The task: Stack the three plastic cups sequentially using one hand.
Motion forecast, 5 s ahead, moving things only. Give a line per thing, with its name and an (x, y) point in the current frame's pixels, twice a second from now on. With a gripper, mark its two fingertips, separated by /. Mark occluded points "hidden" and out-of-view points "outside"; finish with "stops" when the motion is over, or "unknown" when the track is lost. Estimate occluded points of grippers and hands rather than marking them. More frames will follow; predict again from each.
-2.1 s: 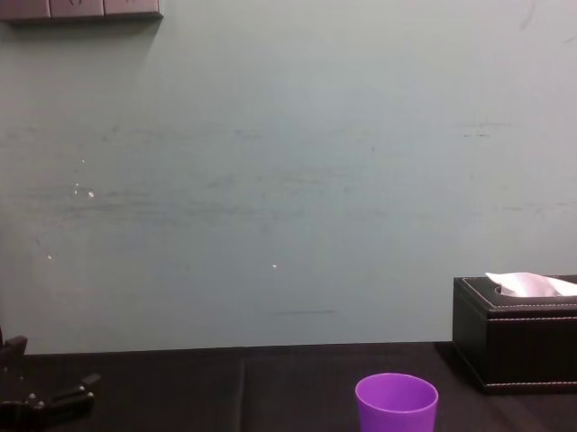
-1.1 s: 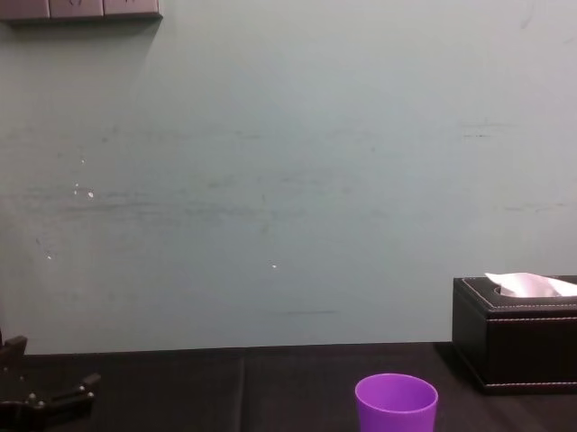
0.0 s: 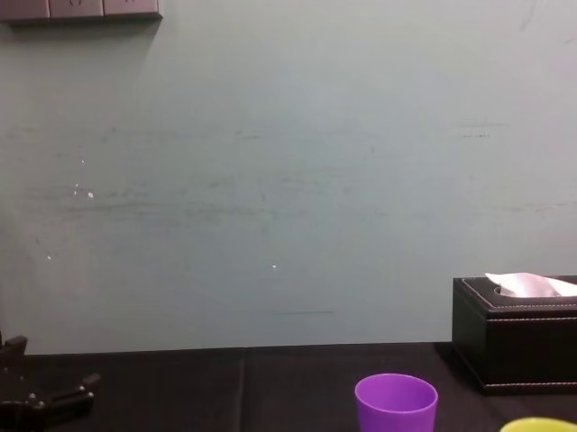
yellow-green plastic cup: (543, 428) (539, 380) (473, 298) (434, 307) (408, 320) (402, 338) (401, 351) (402, 360) (399, 383) (394, 410) (393, 416)
right gripper: outside (520, 377)/(557, 340) (448, 288)/(482, 256) (408, 298)/(442, 266) (381, 311)/(414, 279) (375, 327)/(409, 294) (374, 341)/(408, 308) (376, 351)/(410, 318) (375, 354)/(413, 319) stops

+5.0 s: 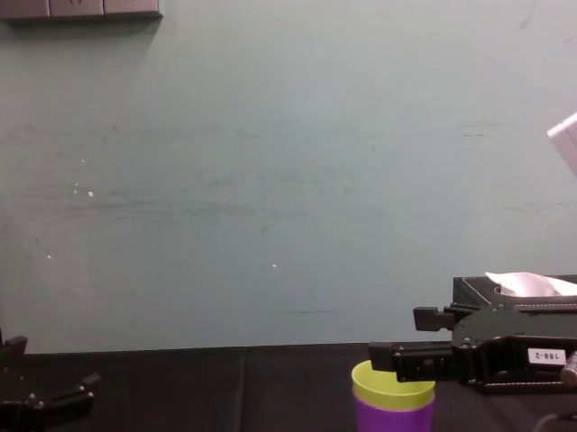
blue plastic cup: hidden hidden hidden hidden hidden hidden hidden hidden hidden (414, 427) (424, 388)
right gripper: (372, 355)/(417, 319) (425, 358)/(464, 316) (508, 391)/(552, 353) outside outside outside outside outside outside (389, 430)/(429, 426) (404, 391)/(441, 375)

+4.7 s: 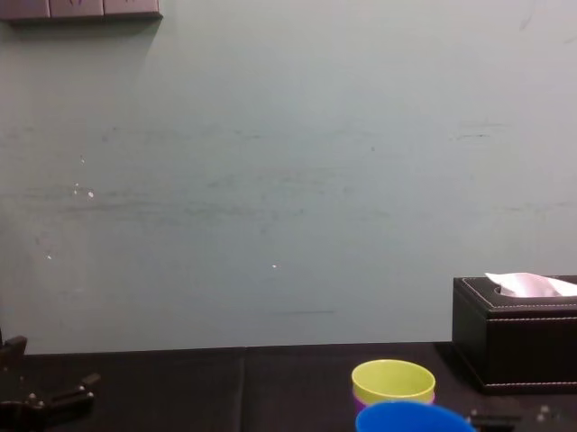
blue plastic cup: (414, 427) (430, 362) (447, 298) (427, 298) (407, 310) (394, 333) (391, 351) (393, 365) (393, 402) stops
right gripper: (389, 430)/(429, 426) (413, 364)/(449, 342) (437, 295)/(469, 258) (415, 295)/(446, 260) (394, 307)/(424, 275) (382, 330)/(410, 297) (377, 344)/(408, 310) (376, 344)/(412, 308) (375, 344)/(416, 307) (437, 333)/(476, 297) (499, 322)/(536, 286)

